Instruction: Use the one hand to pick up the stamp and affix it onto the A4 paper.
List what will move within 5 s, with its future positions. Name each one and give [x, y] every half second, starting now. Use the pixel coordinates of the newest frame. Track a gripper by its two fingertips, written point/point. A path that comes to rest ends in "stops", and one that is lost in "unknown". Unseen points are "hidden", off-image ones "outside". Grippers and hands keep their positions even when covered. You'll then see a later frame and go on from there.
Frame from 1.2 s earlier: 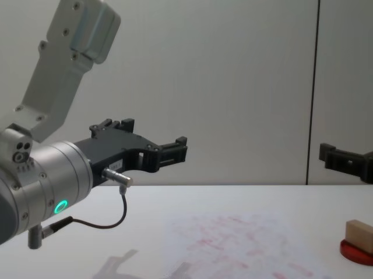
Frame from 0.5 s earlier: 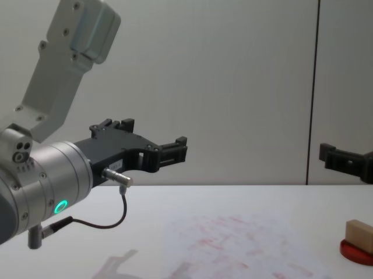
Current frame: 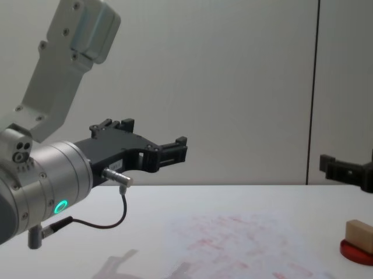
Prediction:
wooden block stamp: [364, 238] [364, 238] [364, 238] [364, 238] [364, 238] [364, 238] [361, 233] [335, 228] [295, 224] [277, 237] [271, 247]
right gripper: [324, 163]/[372, 161] [327, 194]/[372, 192] [334, 216]/[372, 214] [339, 229]/[372, 226] [341, 237]/[372, 233] [347, 240]/[370, 236] [349, 233]/[364, 231] [325, 227]/[339, 225] [286, 225]/[301, 223] [268, 238]/[283, 235] [262, 248]/[277, 244]

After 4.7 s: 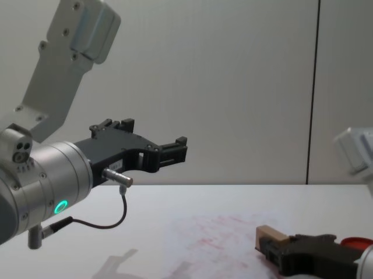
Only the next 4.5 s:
wooden block stamp: [272, 244] [270, 250] [269, 245] [283, 208] [317, 194] [345, 211] [359, 223] [365, 229] [366, 234] [367, 238]
right gripper: [263, 244]/[279, 241] [261, 250]/[276, 247] [261, 245]/[276, 242] [274, 208]/[288, 205] [308, 194]/[322, 192] [334, 211]/[349, 208] [348, 224]/[363, 221] [352, 226]/[369, 224] [342, 215]/[371, 213] [333, 206]/[372, 203]

